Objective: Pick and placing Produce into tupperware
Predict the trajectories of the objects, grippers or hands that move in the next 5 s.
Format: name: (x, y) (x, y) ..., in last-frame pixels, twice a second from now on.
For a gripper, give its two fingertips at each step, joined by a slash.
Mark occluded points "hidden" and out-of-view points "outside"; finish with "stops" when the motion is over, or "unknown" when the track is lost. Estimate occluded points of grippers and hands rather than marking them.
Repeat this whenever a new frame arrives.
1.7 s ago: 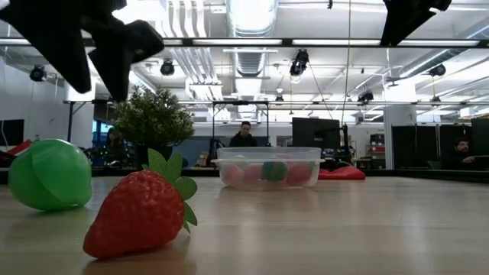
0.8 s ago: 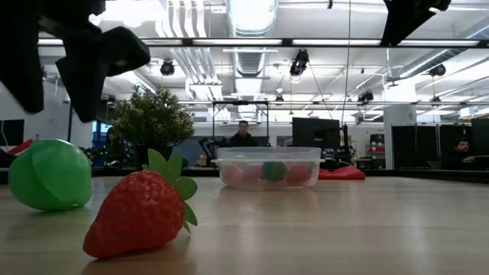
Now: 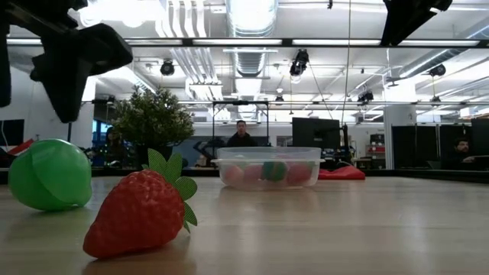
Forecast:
green toy fruit: (50, 175) (38, 176) (37, 178) (47, 180) (51, 181) (63, 179) (76, 178) (94, 178) (122, 179) (149, 180) (139, 181)
red toy strawberry: (141, 209) (141, 209) (141, 209) (141, 209) (141, 209) (141, 209) (141, 209) (148, 211) (167, 214) (186, 217) (186, 217)
robot's left gripper: (67, 119)/(4, 102) (84, 130)/(13, 118) (65, 174)/outside (79, 171)/outside (91, 166)/(8, 163) (70, 145)/(19, 127) (62, 109)/(109, 60) (23, 140)/(74, 109) (75, 141)/(164, 81) (85, 153)/(192, 101) (83, 211)/(200, 162)

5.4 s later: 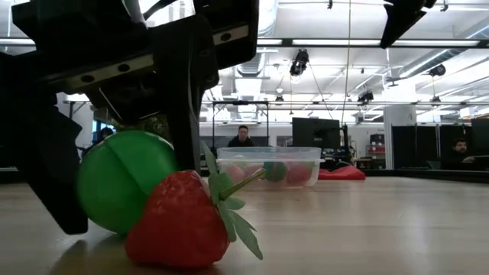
green toy fruit: (131, 182) (175, 160) (219, 138) (249, 127) (256, 131) (270, 142) (288, 157) (296, 163) stops
robot's left gripper: (84, 235)/(187, 193) (144, 186)/(226, 145) (230, 135)/(265, 114) (242, 139)/(268, 123) (251, 142)/(277, 125) (269, 137)/(293, 118) (266, 139)/(296, 115) (261, 120)/(300, 82) outside outside outside

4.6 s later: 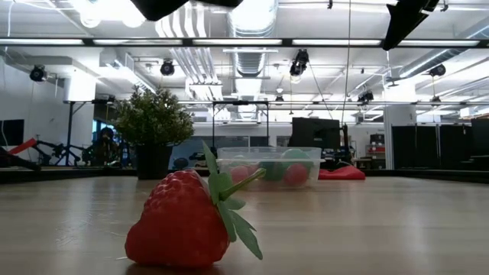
red toy strawberry: (186, 217) (186, 217) (186, 217) (186, 217) (186, 217) (186, 217) (194, 213) (197, 211) (210, 184) (240, 116) (250, 137)
robot's left gripper: outside outside outside (214, 35)/outside (182, 120)/(112, 47) (228, 141)/(197, 80) (218, 213)/(181, 217) (222, 202)/(202, 202) (215, 211)/(199, 215) (245, 120)/(249, 114) (253, 133)/(261, 132)

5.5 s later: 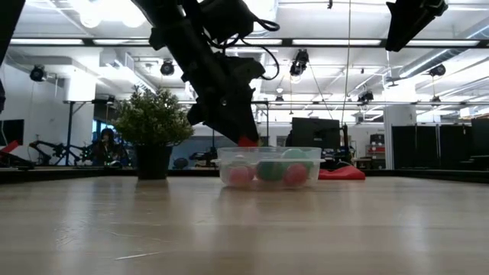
red toy strawberry: (248, 142) (255, 170) stops
robot's left gripper: (249, 142)/(259, 138) (252, 126)/(273, 111) (241, 9)/outside outside outside (140, 25)/outside (129, 65)/(114, 33) (126, 56)/(109, 22) (129, 78)/(115, 47) (130, 86)/(117, 57) (130, 90)/(118, 61)
robot's right gripper: (388, 51)/(394, 52) (388, 51)/(394, 52) (384, 31)/(391, 36) outside outside (419, 4)/(411, 23) outside/(424, 4) (423, 1)/(403, 23) (425, 37)/(403, 58) (430, 43)/(406, 63) (430, 44)/(406, 63)

